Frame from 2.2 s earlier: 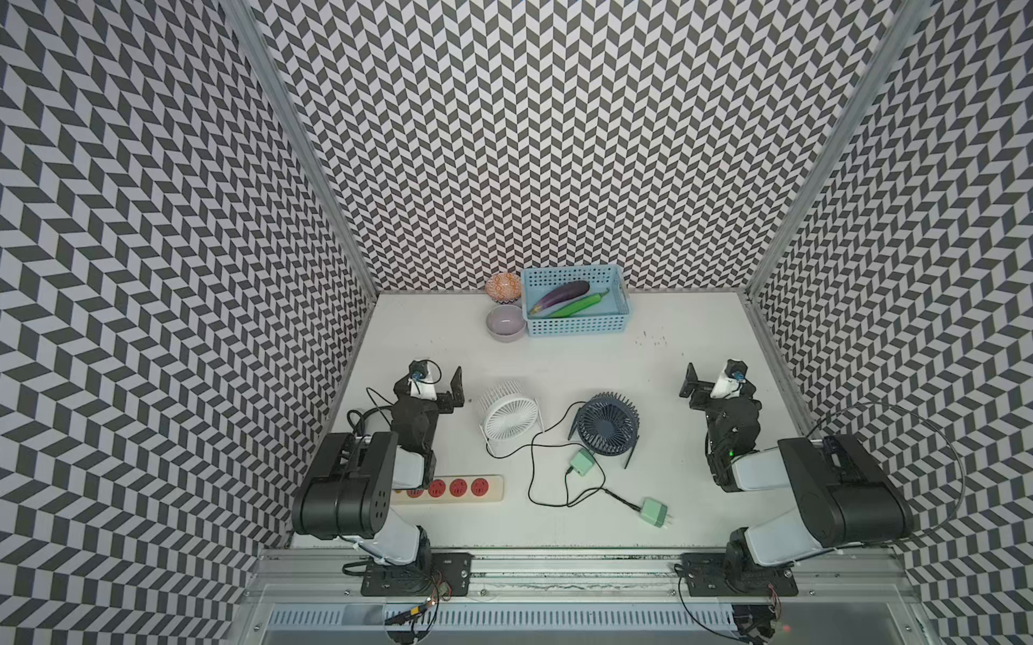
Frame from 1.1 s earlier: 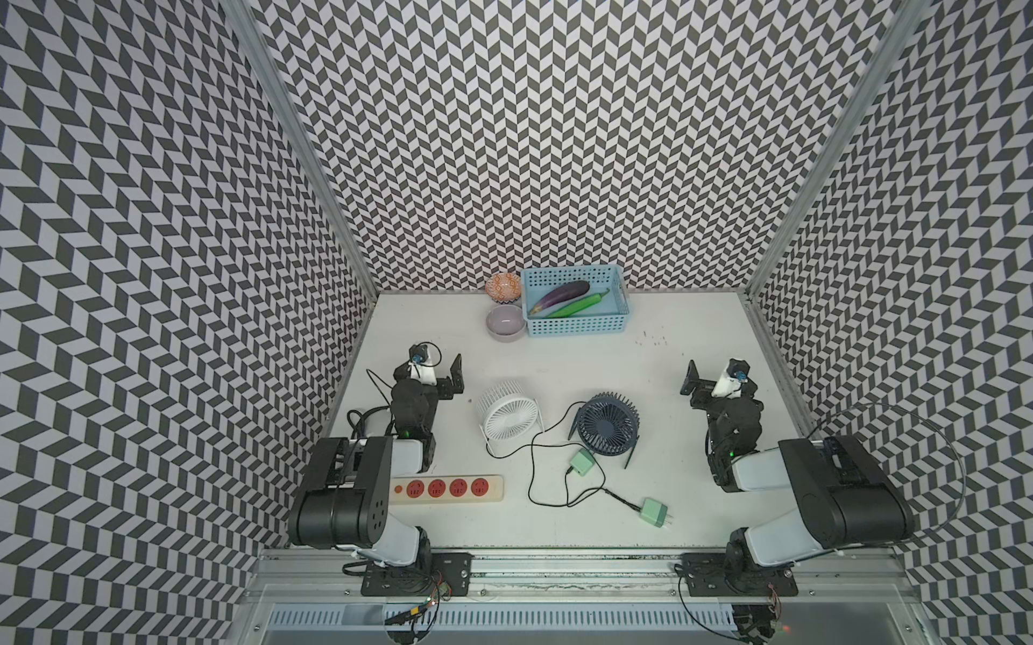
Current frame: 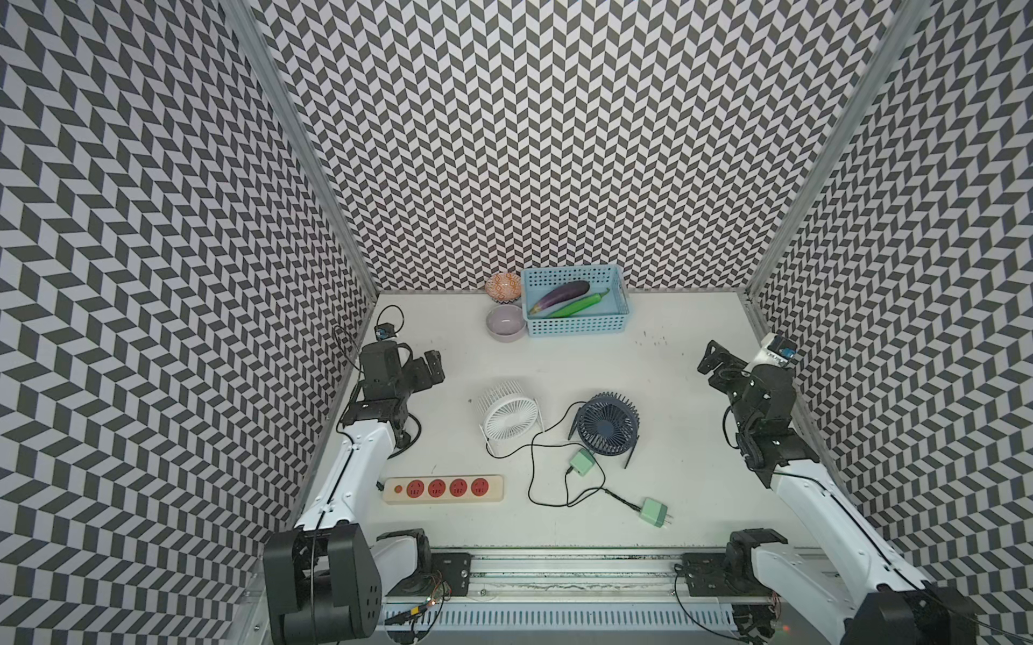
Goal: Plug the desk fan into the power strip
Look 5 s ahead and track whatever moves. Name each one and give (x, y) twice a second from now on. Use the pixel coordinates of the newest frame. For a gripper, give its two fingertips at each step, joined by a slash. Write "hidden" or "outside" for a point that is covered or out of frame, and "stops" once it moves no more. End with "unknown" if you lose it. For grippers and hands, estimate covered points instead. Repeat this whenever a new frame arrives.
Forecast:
beige power strip with red sockets: (444, 489) (444, 489) (444, 489) (445, 481) (446, 459) (446, 445) stops
robot's left gripper: (393, 368)/(434, 356) (374, 394)/(412, 375) (382, 413)/(416, 391) (389, 403)/(419, 381) (407, 367)/(435, 349) (434, 343)/(462, 333) (423, 363)/(457, 350) (414, 393)/(451, 381) (403, 423)/(437, 408) (420, 416)/(440, 409) (442, 409)/(458, 405)

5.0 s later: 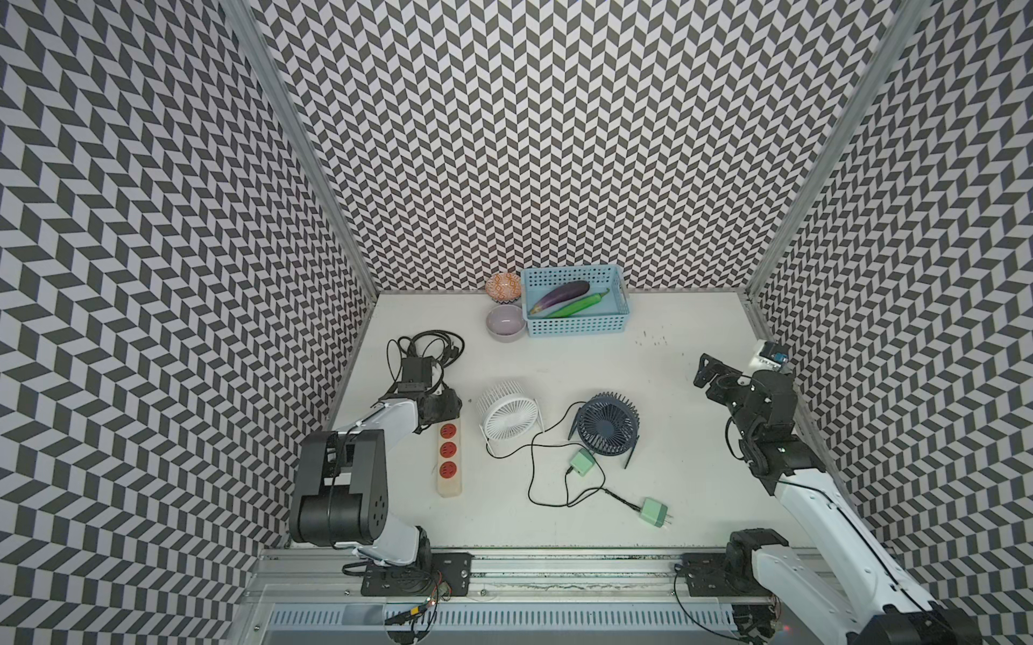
beige power strip with red sockets: (449, 445) (457, 442) (465, 439) (470, 436) stops
white desk fan: (507, 414) (519, 413) (530, 411) stops
robot's left gripper: (442, 409)/(458, 405) (479, 406)/(495, 405) (490, 402)/(506, 402) (464, 399)/(480, 398) (464, 398)/(480, 396) (456, 394)/(484, 392) (442, 378)/(480, 378) (415, 376)/(455, 372) (411, 375)/(451, 370) stops
robot's right gripper: (705, 356)/(744, 373) (705, 356)/(744, 373) (704, 357)/(744, 373) (677, 358)/(713, 364) (638, 375)/(671, 369) (614, 409)/(643, 398) (594, 436)/(618, 417) (572, 470)/(591, 448) (577, 457)/(601, 439) (577, 435)/(600, 414) (580, 452)/(587, 414)

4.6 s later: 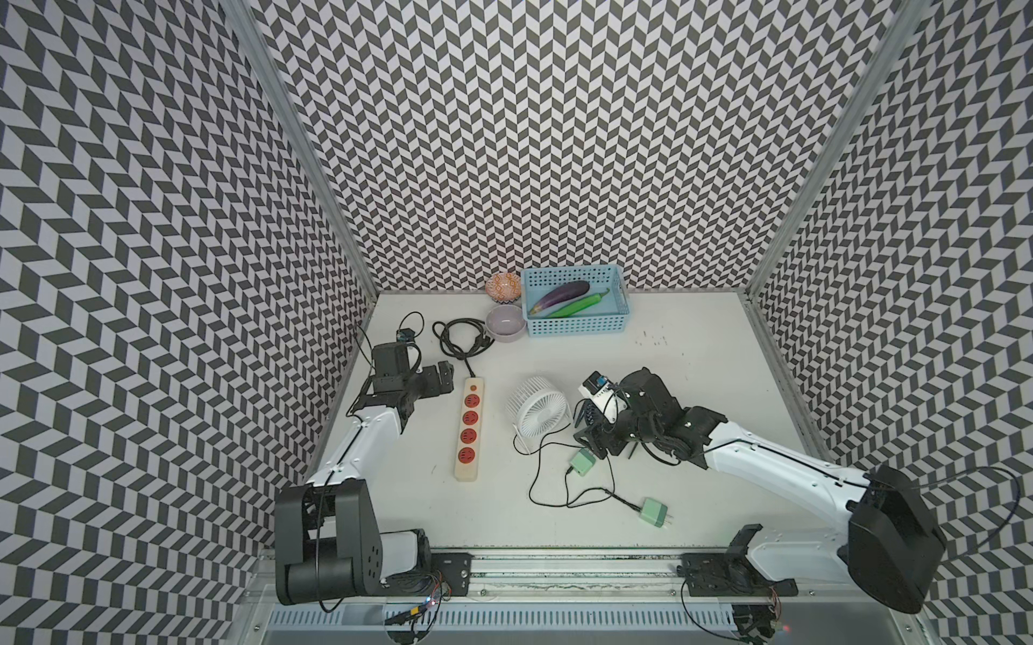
green plug adapter: (581, 463) (581, 463) (581, 463) (582, 464) (583, 463) (581, 464) (586, 470) (591, 475) (592, 474) (596, 476) (600, 478)
robot's right gripper: (575, 437)/(596, 413) (581, 453)/(583, 414) (588, 472)/(579, 437) (591, 485)/(580, 455) (590, 482)/(581, 451) (583, 475)/(574, 440) (595, 486)/(587, 451) (596, 485)/(587, 450) (598, 487)/(589, 451) (611, 496)/(604, 465) (606, 488)/(601, 467)

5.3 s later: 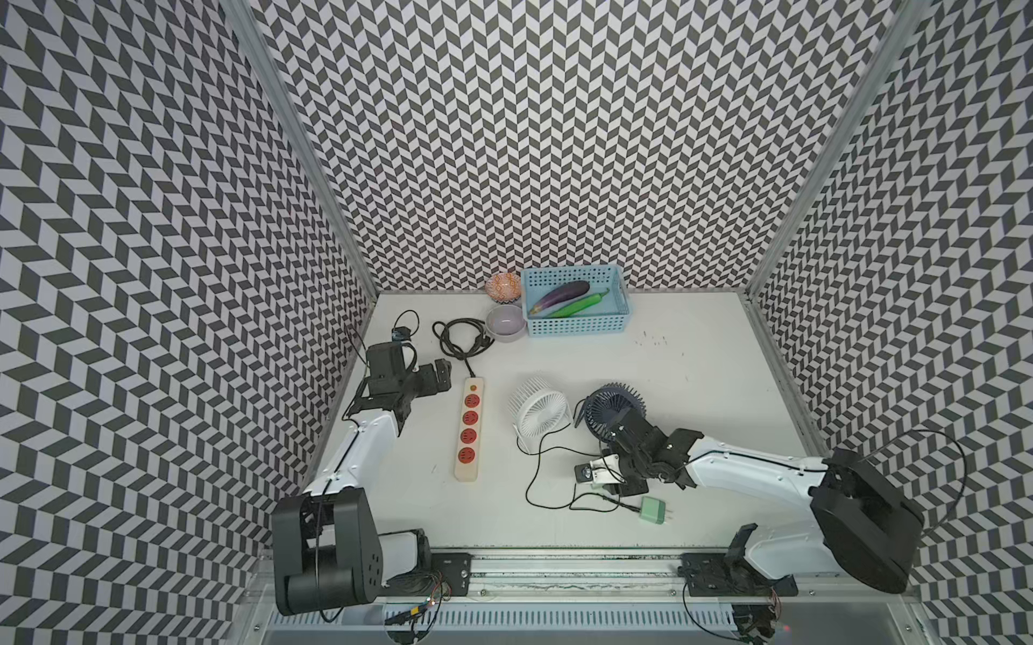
green plug adapter: (602, 479) (572, 446) (558, 426) (554, 411) (550, 404) (547, 401) (544, 397) (536, 392) (528, 387) (512, 376) (481, 371)
robot's left gripper: (406, 373)/(446, 366) (413, 347)/(452, 349) (434, 314)/(471, 339) (490, 337)/(508, 384) (524, 357)/(532, 408) (537, 376)/(540, 413) (541, 386)/(542, 409) (541, 388)/(542, 407) (530, 381)/(532, 400) (504, 366)/(506, 384) (481, 358)/(481, 374)
robot's right gripper: (605, 486)/(600, 466) (575, 451)/(573, 429) (557, 436)/(557, 414) (554, 423)/(557, 402) (548, 417)/(551, 395) (545, 414)/(548, 392) (544, 413)/(547, 391) (545, 413)/(547, 391) (552, 418)/(559, 378) (583, 414)/(602, 369) (619, 404)/(648, 369)

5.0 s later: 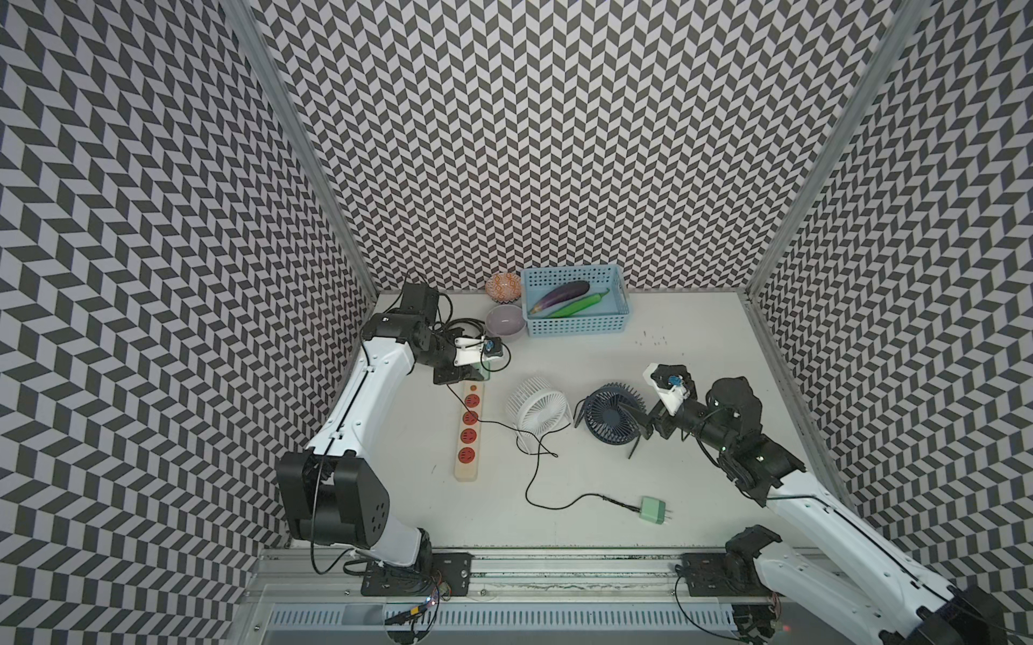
green plug adapter: (481, 371) (475, 382) (470, 389) (468, 392) stops
robot's left gripper: (481, 358)/(481, 374) (476, 370)/(473, 386) (469, 378)/(467, 392) (468, 380)/(466, 394) (468, 381)/(466, 395) (467, 384)/(465, 397) (467, 384)/(465, 397) (468, 386)/(466, 399) stops
robot's right gripper: (619, 404)/(648, 369) (630, 411)/(663, 381) (638, 407)/(675, 381) stops

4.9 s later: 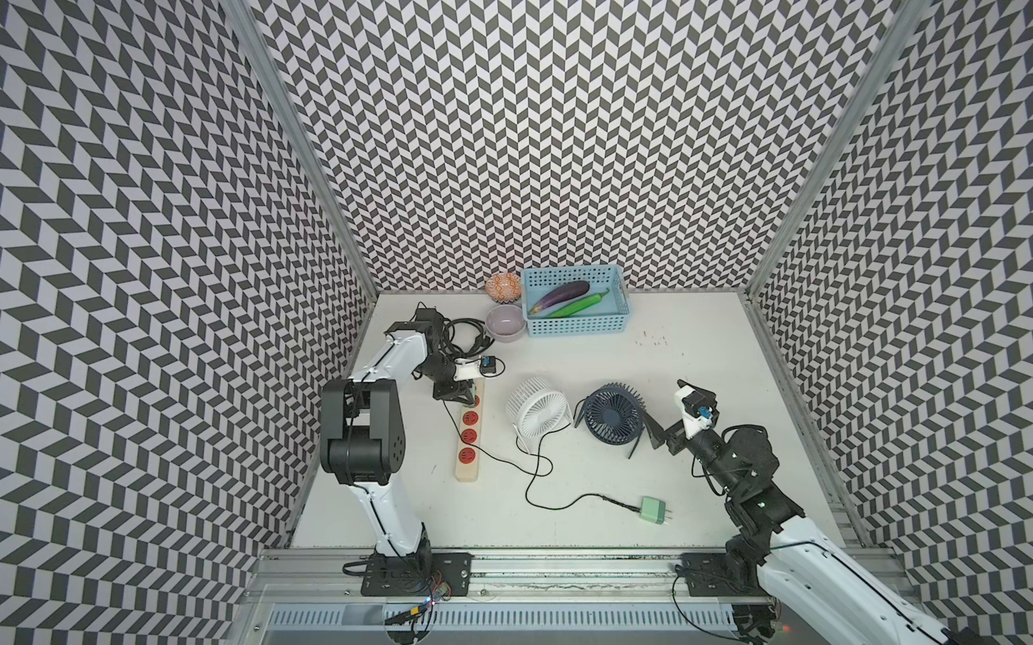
robot's left gripper: (472, 390)/(471, 403) (469, 391)/(469, 405) (472, 391)/(472, 404) (471, 387)/(471, 401) (470, 372)/(470, 402) (475, 348)/(476, 389) (478, 336)/(491, 380) (470, 332)/(501, 370) (453, 353)/(490, 379) (449, 359)/(487, 380) (443, 357)/(482, 377)
robot's right gripper: (640, 407)/(678, 382) (640, 407)/(678, 382) (640, 407)/(678, 382) (640, 407)/(679, 382) (641, 407)/(680, 382) (641, 408)/(680, 383) (641, 408)/(679, 383) (641, 408)/(679, 383) (642, 407)/(681, 384) (637, 408)/(673, 377) (636, 442)/(658, 401)

